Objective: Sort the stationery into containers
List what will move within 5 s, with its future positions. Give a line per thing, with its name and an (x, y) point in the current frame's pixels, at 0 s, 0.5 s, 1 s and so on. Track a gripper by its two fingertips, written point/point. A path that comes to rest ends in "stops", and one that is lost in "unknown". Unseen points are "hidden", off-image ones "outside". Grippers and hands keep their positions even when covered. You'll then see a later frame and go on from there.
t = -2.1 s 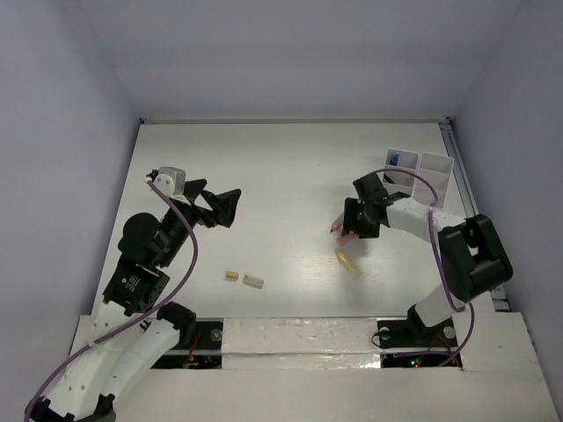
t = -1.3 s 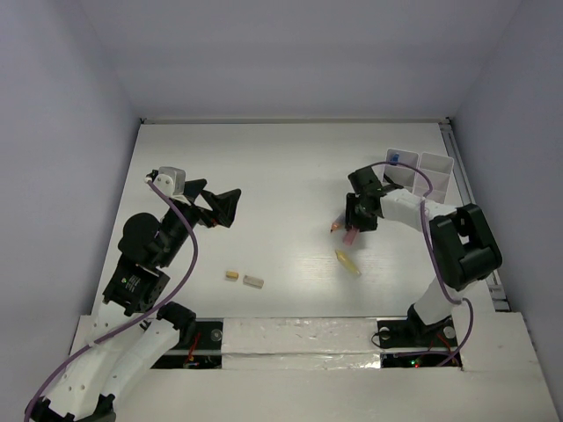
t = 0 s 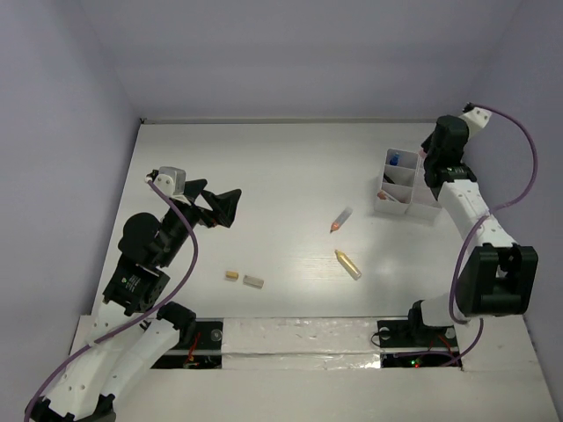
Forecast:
pink highlighter: (425, 152) hidden hidden hidden hidden (438, 168) (438, 168) (438, 168) hidden hidden hidden
robot's left gripper: (207, 179)/(240, 189) (208, 179)/(241, 189) (209, 179)/(242, 189) (209, 179)/(242, 189) (208, 179)/(241, 189) (199, 177)/(233, 183) (181, 178)/(218, 178) (177, 179)/(214, 177) (184, 179)/(220, 180) (194, 180)/(229, 187) (197, 181)/(231, 189)
robot's right gripper: (437, 135)/(442, 139) (447, 139)/(453, 143) (446, 145)/(451, 148) (440, 147)/(453, 154) (415, 144)/(416, 145) (290, 203)/(297, 200) (235, 273)/(247, 256) (230, 275)/(232, 272) (276, 204)/(277, 203) (423, 166)/(425, 167) (426, 178)/(428, 178)

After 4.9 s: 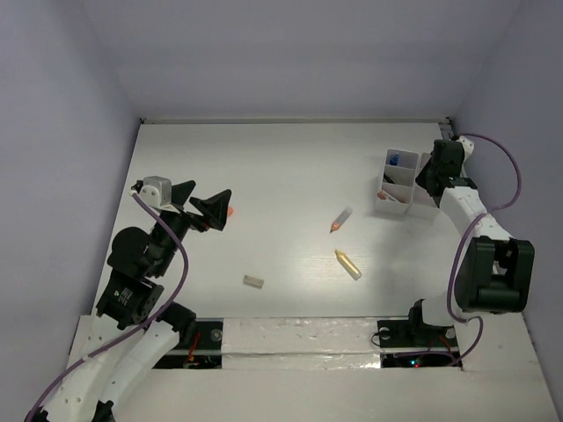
robot's left gripper: (196, 180)/(231, 189) (197, 181)/(232, 190) (197, 181)/(232, 190) (187, 180)/(223, 184) (180, 180)/(217, 182) (182, 180)/(218, 183) (189, 180)/(224, 186) stops
robot's right gripper: (426, 178)/(428, 179) (428, 175)/(435, 180) (405, 165)/(405, 166) (269, 248)/(279, 237) (248, 285)/(257, 268) (254, 264)/(255, 263) (406, 165)/(409, 167) (439, 172)/(441, 174) (440, 168)/(443, 170) (438, 168)/(442, 171) (436, 166)/(442, 172)

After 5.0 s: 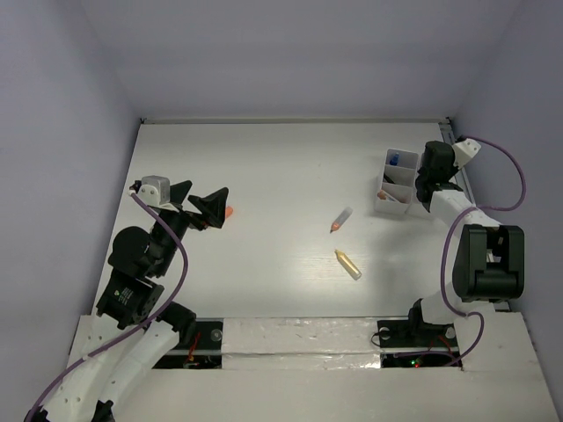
yellow highlighter: (348, 265) (348, 265) (348, 265) (348, 265) (331, 249) (293, 213) (257, 187) (253, 198) (248, 201) (238, 195) (218, 170)
robot's left gripper: (192, 180)/(228, 187) (193, 180)/(228, 187) (197, 181)/(231, 189) (198, 181)/(232, 189) (204, 182)/(237, 192) (212, 195)/(243, 203) (228, 206)/(251, 208) (240, 206)/(256, 206) (250, 206)/(255, 206) (244, 203)/(248, 203) (222, 176)/(226, 176)
robot's right gripper: (436, 166)/(442, 172) (382, 170)/(386, 172) (336, 238)/(353, 237) (331, 264)/(349, 261) (335, 261)/(339, 260) (277, 189)/(282, 189) (248, 183)/(252, 183) (247, 197)/(250, 197) (243, 199)/(245, 199) (242, 195)/(249, 193) (246, 181)/(246, 181)

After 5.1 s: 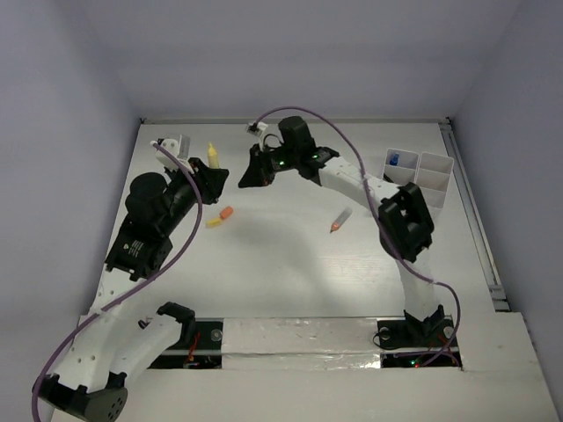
yellow highlighter: (214, 164) (222, 161) (223, 164) (222, 163) (220, 164) (221, 165) (231, 171) (240, 183) (241, 193) (237, 196) (233, 196)
yellow cap: (214, 222) (214, 222) hidden hidden hidden hidden (270, 237) (281, 241) (292, 246) stops
robot's left gripper: (223, 170)/(227, 170) (233, 165)/(237, 167) (235, 167)/(238, 169) (234, 167)/(238, 169) (232, 167)/(236, 169) (232, 168)/(235, 170) (244, 177)/(246, 179) (254, 189)/(256, 191) (251, 198)/(254, 200) (247, 200)/(250, 202) (242, 200)/(245, 202)
robot's right gripper: (238, 187)/(238, 186) (203, 220)/(208, 206) (205, 227)/(210, 210) (207, 226)/(211, 212) (207, 220)/(209, 215) (201, 219)/(204, 214) (238, 210)/(241, 208) (277, 236)/(282, 235) (284, 236)/(297, 233) (287, 238)/(300, 234) (286, 245)/(298, 239)

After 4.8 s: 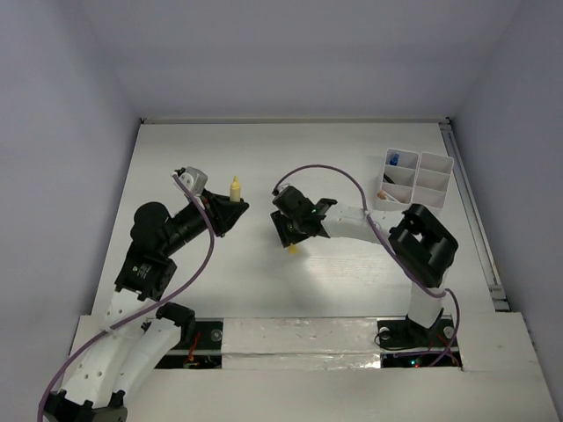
yellow highlighter: (235, 196) (233, 196) (241, 193) (252, 187) (266, 179) (269, 178) (269, 180) (269, 180) (268, 180) (266, 179) (266, 177)
yellow cap: (292, 247) (292, 238) (291, 194) (289, 157) (287, 142) (280, 142) (275, 142) (272, 143) (270, 145) (267, 148) (264, 150)
robot's left gripper: (244, 200)/(247, 202) (240, 200)/(243, 202) (243, 200)/(246, 202) (261, 191)/(264, 192) (278, 184)/(279, 185) (281, 184)/(281, 185) (281, 187)/(281, 188) (281, 187)/(281, 188) (281, 187)/(281, 188) (279, 185)/(279, 186) (278, 182)/(278, 183)
robot's right gripper: (283, 241)/(295, 236) (289, 244)/(298, 239) (290, 229)/(295, 227) (284, 138)/(286, 137) (282, 139)/(281, 138) (277, 137)/(276, 137) (275, 132)/(273, 132) (268, 137)/(266, 136) (268, 137)/(266, 137) (264, 141)/(262, 141) (261, 144)/(259, 144)

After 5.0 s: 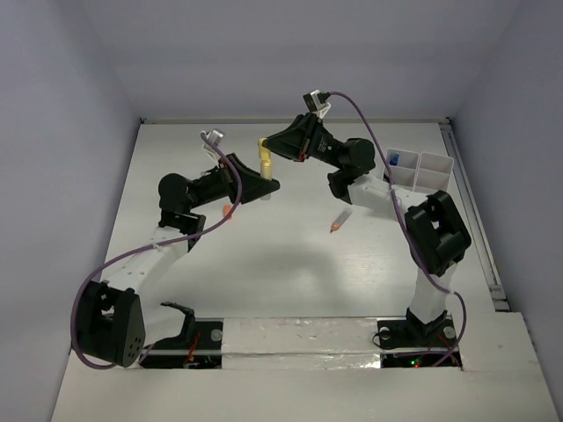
yellow highlighter: (266, 177) (264, 176) (265, 180) (268, 182) (268, 179) (255, 205) (259, 204) (338, 183) hidden hidden hidden
yellow cap: (264, 149) (264, 152) (267, 156) (273, 160) (277, 159) (262, 186) (264, 186) (344, 171) hidden hidden hidden
robot's left gripper: (278, 182)/(278, 183) (277, 180)/(277, 180) (277, 182)/(276, 183) (279, 190)/(279, 191) (279, 183)/(278, 185) (279, 174)/(278, 180) (258, 173)/(269, 192) (220, 177)/(248, 192) (224, 194)/(253, 211) (219, 195)/(249, 212) (218, 195)/(249, 212)
robot's right gripper: (262, 143)/(260, 144) (262, 145)/(260, 145) (262, 151)/(260, 150) (273, 161)/(272, 159) (272, 159)/(271, 156) (266, 170)/(266, 166) (252, 178)/(254, 177) (357, 149)/(361, 150) (445, 167)/(450, 170) (449, 174)/(454, 178) (441, 173)/(448, 179)

